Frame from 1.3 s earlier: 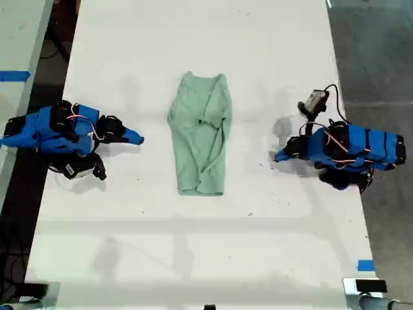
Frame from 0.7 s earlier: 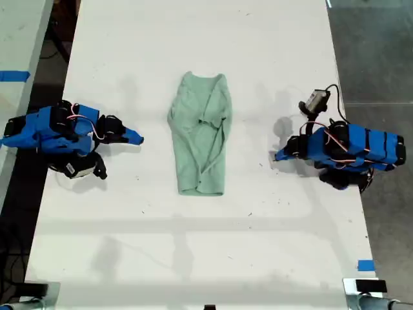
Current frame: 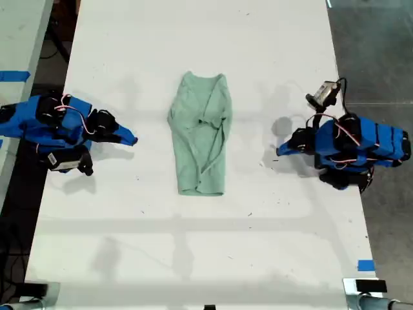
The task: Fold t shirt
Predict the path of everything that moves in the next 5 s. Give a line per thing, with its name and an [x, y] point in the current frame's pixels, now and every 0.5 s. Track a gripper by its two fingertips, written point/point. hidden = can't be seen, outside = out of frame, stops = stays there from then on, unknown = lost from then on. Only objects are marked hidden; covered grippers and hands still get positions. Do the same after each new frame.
mint green t-shirt: [200, 132] [200, 132] [200, 132] [200, 134] [191, 139] [185, 133] [183, 130] [181, 129] stops
robot's left gripper: [137, 146]/[137, 146] [171, 171]/[180, 172] [181, 176]/[187, 177] [186, 179]/[186, 179] [177, 187]/[177, 187] [175, 125]/[176, 125] [153, 119]/[158, 118] [149, 108]/[160, 106] [114, 75]/[114, 75] [139, 147]/[139, 147] [140, 158]/[140, 158]
robot's right gripper: [278, 156]/[278, 156] [239, 170]/[227, 170] [229, 179]/[217, 181] [223, 184]/[217, 185] [218, 185]/[217, 185] [197, 112]/[197, 112] [202, 106]/[197, 104] [219, 104]/[199, 100] [264, 98]/[263, 98] [281, 164]/[281, 164] [280, 172]/[279, 172]

